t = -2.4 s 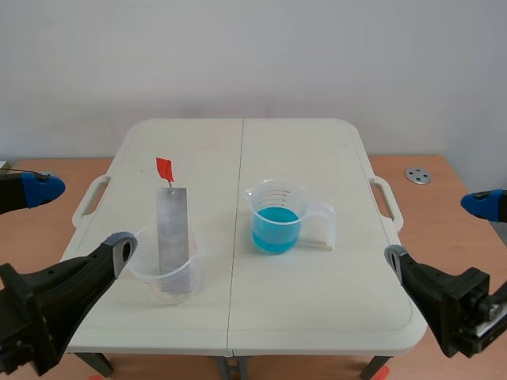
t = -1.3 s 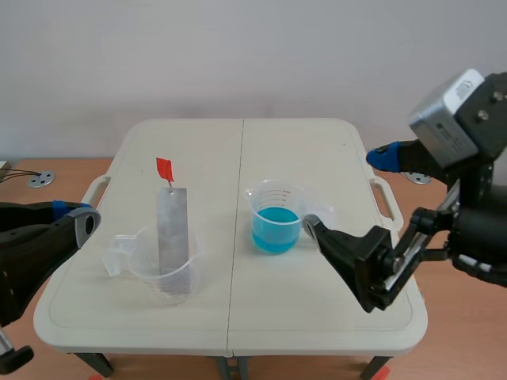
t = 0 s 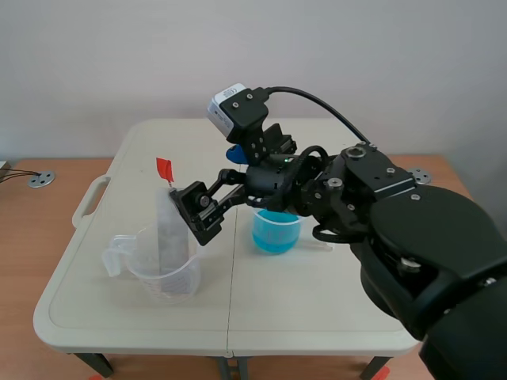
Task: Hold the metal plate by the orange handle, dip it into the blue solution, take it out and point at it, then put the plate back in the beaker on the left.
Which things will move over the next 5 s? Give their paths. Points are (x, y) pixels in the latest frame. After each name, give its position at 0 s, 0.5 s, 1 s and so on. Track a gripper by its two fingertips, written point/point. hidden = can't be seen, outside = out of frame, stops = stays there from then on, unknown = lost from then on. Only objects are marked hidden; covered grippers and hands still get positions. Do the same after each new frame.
metal plate with orange handle: (173, 234) (173, 234) (173, 234) (171, 234) (163, 235) (167, 211) (183, 170) (198, 129) (251, 106) (284, 106) (287, 116)
robot's left gripper: outside outside outside outside outside outside outside outside outside (12, 190)/(12, 190) (109, 144)/(109, 144)
robot's right gripper: (178, 191)/(231, 157) (141, 183)/(194, 148) (153, 178)/(176, 161) (164, 169)/(165, 168) (138, 179)/(139, 178) (143, 158)/(144, 157) (123, 124)/(125, 122) (159, 40)/(160, 38) (255, 17)/(256, 15) (297, 16)/(298, 15) (302, 38)/(303, 36)

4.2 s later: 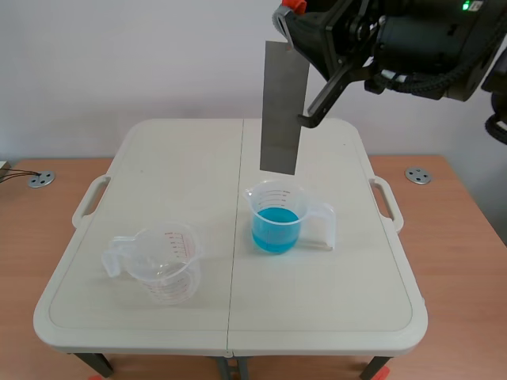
metal plate with orange handle: (283, 101) (285, 110) (288, 120) (290, 129) stops
robot's left gripper: outside (51, 165)/(51, 165) (142, 151)/(142, 151) (184, 165)/(184, 165) (200, 158)/(200, 158) (223, 172)/(223, 172) (230, 187)/(230, 187) (230, 187)/(230, 187) (231, 183)/(231, 183) (141, 179)/(141, 179) (14, 198)/(14, 198)
robot's right gripper: (286, 13)/(287, 12) (298, 31)/(300, 30) (302, 46)/(303, 45) (294, 60)/(295, 59) stops

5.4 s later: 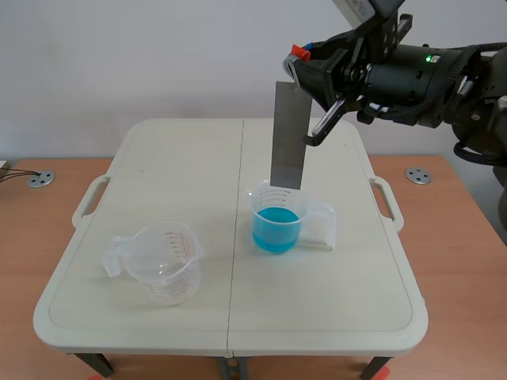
metal plate with orange handle: (290, 130) (290, 130) (290, 133) (288, 151) (283, 189) (279, 199) stops
robot's right gripper: (294, 60)/(295, 59) (294, 60)/(295, 59) (294, 60)/(295, 59) (296, 86)/(297, 85) (279, 130)/(280, 129) (278, 149)/(279, 149) stops

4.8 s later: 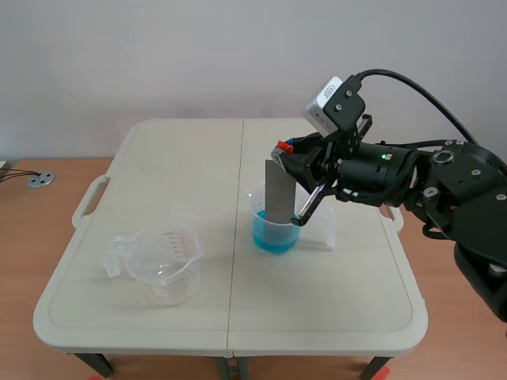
metal plate with orange handle: (280, 199) (280, 199) (280, 191) (282, 170) (284, 149) (280, 129) (275, 111) stops
robot's left gripper: outside outside outside outside outside (9, 206)/(9, 206) (85, 157)/(85, 157) (162, 153)/(162, 153) (194, 161)/(194, 161) (215, 169)/(215, 169) (218, 164)/(218, 164)
robot's right gripper: (279, 153)/(280, 152) (279, 153)/(280, 152) (279, 153)/(280, 152) (278, 145)/(279, 144) (283, 96)/(284, 94) (283, 57)/(284, 56) (279, 35)/(280, 34) stops

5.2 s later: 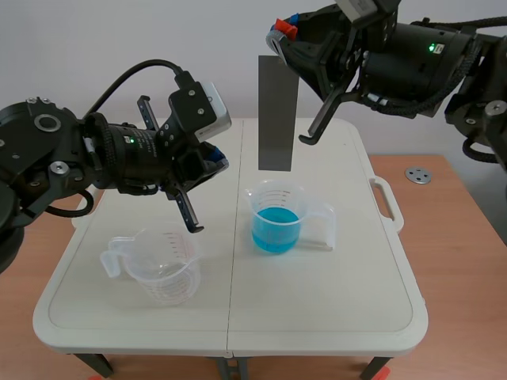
metal plate with orange handle: (276, 108) (276, 108) (276, 108) (276, 108) (276, 107) (273, 103) (267, 100) (212, 105) (149, 131) (117, 164) (119, 166)
robot's left gripper: (222, 164)/(222, 164) (226, 164)/(226, 164) (192, 170)/(192, 170) (83, 206)/(83, 206) (5, 321)/(5, 321) outside stops
robot's right gripper: (278, 32)/(279, 30) (278, 32)/(279, 30) (278, 32)/(279, 30) (278, 32)/(279, 30) (278, 32)/(279, 30) (278, 31)/(279, 30) (266, 20)/(267, 19) (195, 19)/(196, 17) (119, 46)/(119, 44) (78, 83)/(79, 81) (72, 89)/(72, 87)

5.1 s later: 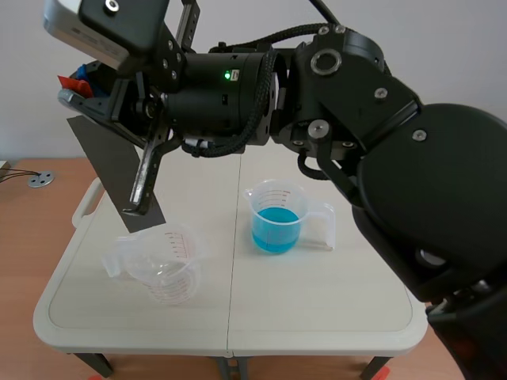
metal plate with orange handle: (119, 166) (121, 180) (128, 197) (148, 210) (164, 232) (167, 236) (167, 231) (170, 226) stops
robot's left gripper: outside outside outside outside outside outside outside outside outside outside/(23, 323) (29, 188)/(73, 243)
robot's right gripper: (72, 90)/(73, 88) (79, 93)/(80, 91) (91, 121)/(91, 119) (120, 152)/(121, 150) (146, 183)/(147, 182) (149, 187)/(150, 186) (138, 207)/(161, 169) (133, 211)/(178, 146) (129, 200)/(180, 142) (171, 161)/(226, 108) (258, 165)/(313, 115)

